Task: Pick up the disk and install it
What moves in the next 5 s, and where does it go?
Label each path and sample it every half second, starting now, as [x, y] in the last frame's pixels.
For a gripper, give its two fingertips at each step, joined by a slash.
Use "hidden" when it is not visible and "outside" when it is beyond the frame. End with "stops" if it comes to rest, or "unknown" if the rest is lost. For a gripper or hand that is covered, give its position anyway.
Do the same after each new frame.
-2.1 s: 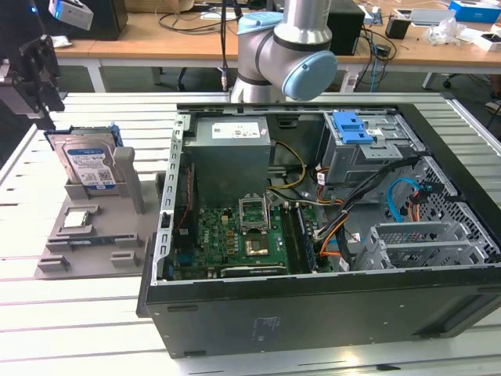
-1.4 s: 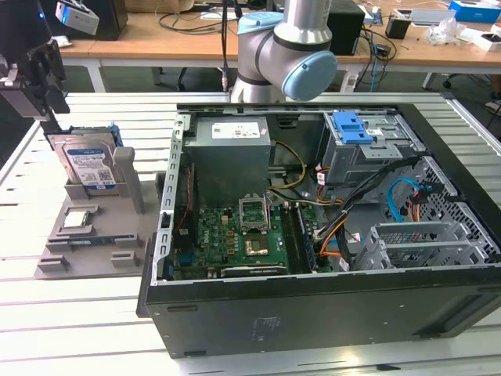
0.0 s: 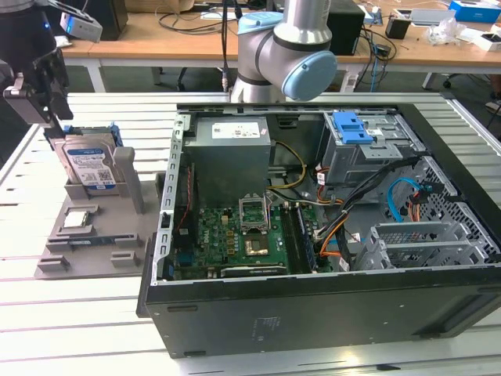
gripper: [66, 119]/[57, 136] [66, 120]/[58, 137] [66, 121]/[58, 138] [67, 121]/[58, 138] [67, 122]/[59, 139] [67, 123]/[59, 140] [68, 125]/[60, 142] [69, 124]/[61, 141] [73, 130]/[66, 146] [72, 133]/[67, 144] [72, 134]/[68, 144]

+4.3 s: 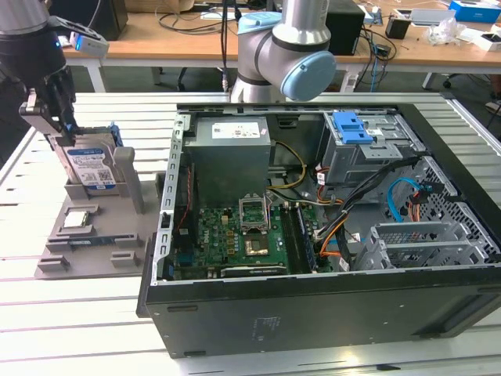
hard disk in blue caddy: [90, 161] [90, 161] [90, 161] [90, 161] [90, 161] [87, 155] [84, 149] [81, 143] [78, 136] [75, 129] [72, 122]
gripper: [73, 130]/[66, 146] [72, 134]/[68, 144] [72, 134]/[68, 144] [72, 134]/[68, 144] [72, 133]/[67, 143] [69, 127]/[65, 137] [66, 121]/[61, 131] [63, 113]/[58, 123] [60, 107]/[55, 116] [57, 99]/[51, 109] [54, 91]/[48, 100]

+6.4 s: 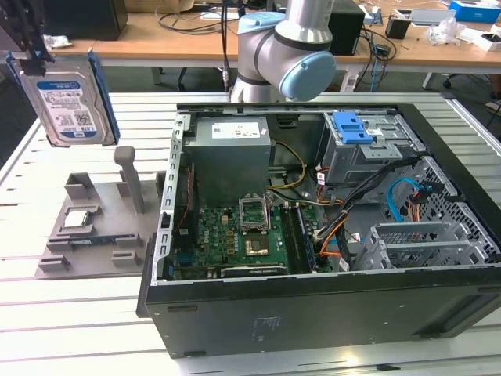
hard disk in blue caddy: [65, 100] [62, 90] [58, 80] [55, 71] [52, 61] [49, 52] [43, 39] [39, 28] [35, 19] [32, 9] [31, 4]
gripper: [41, 61]/[35, 70] [37, 50]/[29, 59] [32, 39]/[24, 48] [27, 28]/[19, 37] [21, 13]/[12, 21] [16, 0]/[7, 8] outside outside outside outside outside

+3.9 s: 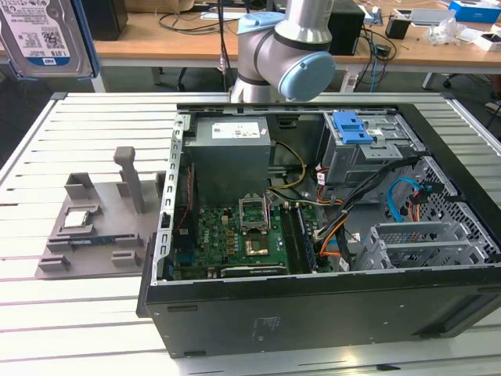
hard disk in blue caddy: [36, 20] [33, 11] [31, 4] [33, 4] [39, 4] [61, 4] [82, 4] [104, 4] [121, 4] [135, 4] [147, 4]

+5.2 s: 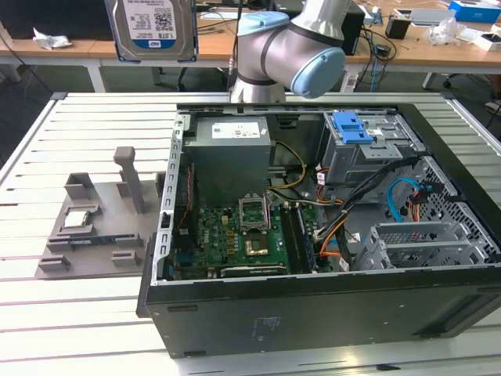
hard disk in blue caddy: [151, 4] [164, 4] [176, 4] [187, 4] [198, 4] [209, 4] [222, 4] [234, 4] [238, 7] [241, 11] [243, 14]

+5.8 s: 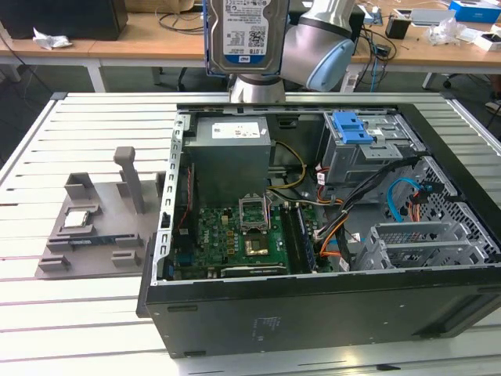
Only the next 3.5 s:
hard disk in blue caddy: [247, 20] [247, 24] [247, 27] [248, 29] [248, 33] [249, 35] [249, 38] [249, 41]

